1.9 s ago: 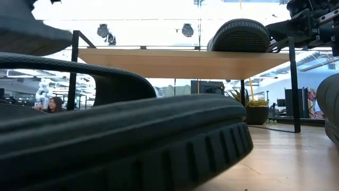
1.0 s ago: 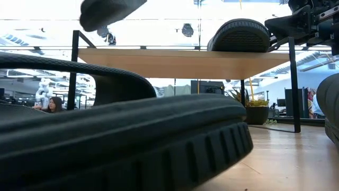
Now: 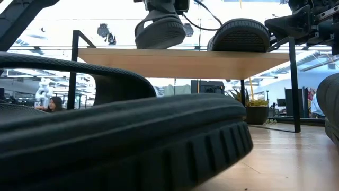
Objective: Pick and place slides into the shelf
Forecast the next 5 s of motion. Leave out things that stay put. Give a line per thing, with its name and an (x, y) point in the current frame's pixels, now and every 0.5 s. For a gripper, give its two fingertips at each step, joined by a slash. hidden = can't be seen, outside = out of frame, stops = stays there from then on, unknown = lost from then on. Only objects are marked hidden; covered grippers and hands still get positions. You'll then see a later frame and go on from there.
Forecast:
black slide sandal: (160, 31) (160, 35) (159, 39) (159, 43) (158, 42) (156, 42) (156, 41) (155, 40) (154, 38) stops
robot's left gripper: (172, 16)/(172, 16) (171, 22)/(171, 22) (173, 37)/(173, 36) (176, 48)/(176, 38) (175, 51)/(176, 39) (173, 50)/(174, 37) (174, 54)/(173, 44) (173, 55)/(175, 44) (170, 43)/(172, 29) (171, 47)/(171, 34) (166, 51)/(166, 21)

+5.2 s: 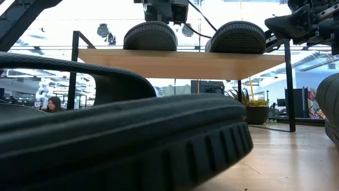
black slide sandal: (236, 38) (236, 38) (236, 38) (236, 38) (236, 38) (236, 38) (236, 38) (236, 38) (234, 38) (232, 38) (227, 38)
robot's left gripper: (166, 51)/(167, 20) (165, 36)/(162, 10) outside outside outside (93, 23)/(93, 23) (93, 38)/(93, 38) stops
robot's right gripper: (266, 23)/(266, 23) (266, 24)/(266, 24) (266, 24)/(266, 24) (266, 24)/(266, 24) (265, 20)/(265, 20) (262, 6)/(262, 6) (244, 32)/(244, 32) (241, 33)/(241, 33) (256, 39)/(256, 39) (256, 55)/(256, 55) (243, 55)/(243, 55)

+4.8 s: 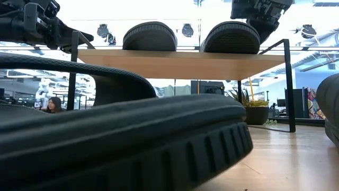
black slide sandal: (230, 38) (221, 39) (216, 38) stops
robot's left gripper: (94, 38)/(93, 38) (93, 39)/(93, 39) (93, 39)/(93, 39) (93, 39)/(93, 39) (95, 29)/(95, 28) (88, 30)/(88, 30) (82, 22)/(82, 22) (82, 22)/(82, 22) (83, 30)/(83, 29) (83, 29)/(83, 29) (83, 39)/(83, 39)
robot's right gripper: (247, 55)/(247, 55) (236, 54)/(236, 54) (238, 51)/(238, 51) outside outside outside outside outside outside outside outside

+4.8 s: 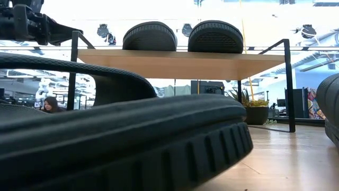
robot's left gripper: (83, 33)/(83, 33) (83, 40)/(82, 40) (83, 40)/(82, 40) (83, 40)/(83, 40) (83, 40)/(83, 40) (83, 40)/(83, 40) (82, 39)/(81, 39) (65, 14)/(64, 14) (86, 4)/(86, 4) outside outside

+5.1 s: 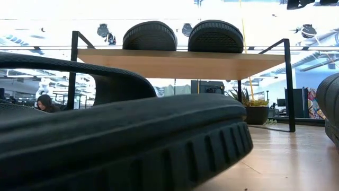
black slide sandal: (150, 37) (150, 37) (150, 37) (150, 37) (150, 37) (150, 37) (150, 37) (150, 37) (147, 41) (135, 54) (125, 65)
black slide sandal: (333, 109) (333, 109) (333, 109) (333, 109) (329, 112) (322, 101) (301, 46) (272, 44) (253, 69) (268, 98) (281, 122)
robot's left gripper: outside outside outside outside (334, 66)/outside outside outside outside (222, 48)/(222, 48) (229, 74)/(230, 75) (242, 85)/(251, 91)

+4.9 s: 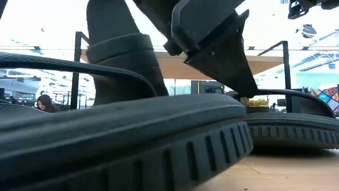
black slide sandal: (125, 65) (123, 65) (122, 66) (121, 66) (121, 66) (121, 66) (114, 61) (110, 12) hidden hidden (153, 9)
robot's left gripper: (243, 86)/(250, 91) (241, 83)/(252, 93) (249, 4)/(259, 9) (134, 10)/(125, 17) (120, 24)/(113, 36) (113, 57)/(109, 79) (113, 82)/(111, 85) outside outside outside (146, 1)/(146, 1)

